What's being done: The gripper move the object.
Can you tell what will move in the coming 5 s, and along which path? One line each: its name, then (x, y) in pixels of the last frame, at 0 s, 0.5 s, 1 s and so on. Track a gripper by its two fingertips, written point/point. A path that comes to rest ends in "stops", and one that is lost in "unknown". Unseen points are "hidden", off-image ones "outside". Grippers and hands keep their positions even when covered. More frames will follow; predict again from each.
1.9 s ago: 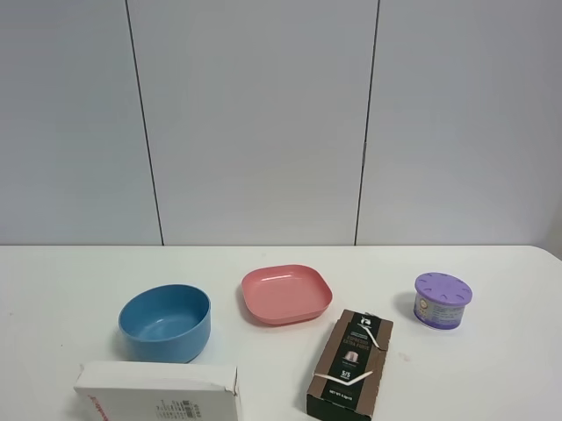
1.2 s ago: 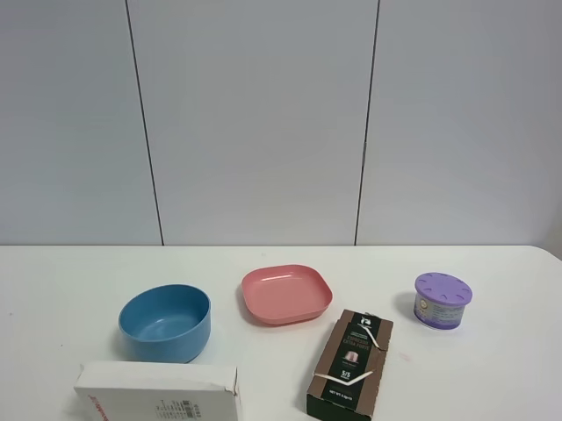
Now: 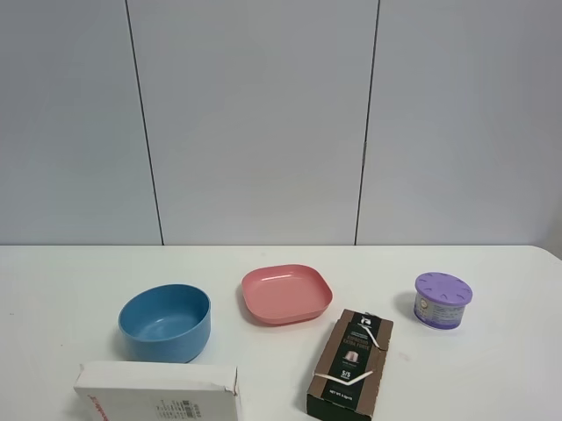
white cardboard box: (159, 400) (159, 400) (159, 400) (159, 400) (159, 400) (159, 400) (159, 400) (163, 358) (170, 288) (210, 194) (271, 83)
black robot gripper: outside (85, 178)/(84, 162) (106, 320)/(122, 255) (122, 393)/(150, 317) (140, 419)/(163, 344) (154, 419)/(172, 352) (168, 419)/(181, 360) (181, 376)/(187, 329) (193, 300)/(193, 271) (230, 204)/(227, 187) (284, 94)/(280, 85)

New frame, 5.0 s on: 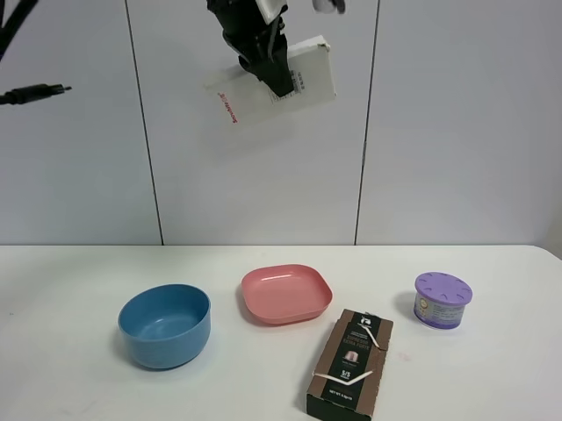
white cardboard box: (271, 83) (275, 164) (279, 201) (284, 227) (287, 247) stops
black robot gripper: (284, 94)/(280, 85) (283, 172)/(282, 163) (285, 208)/(285, 197) (288, 233)/(288, 222) (285, 244)/(285, 233) (264, 211)/(266, 202) (248, 187)/(252, 179) outside outside outside outside

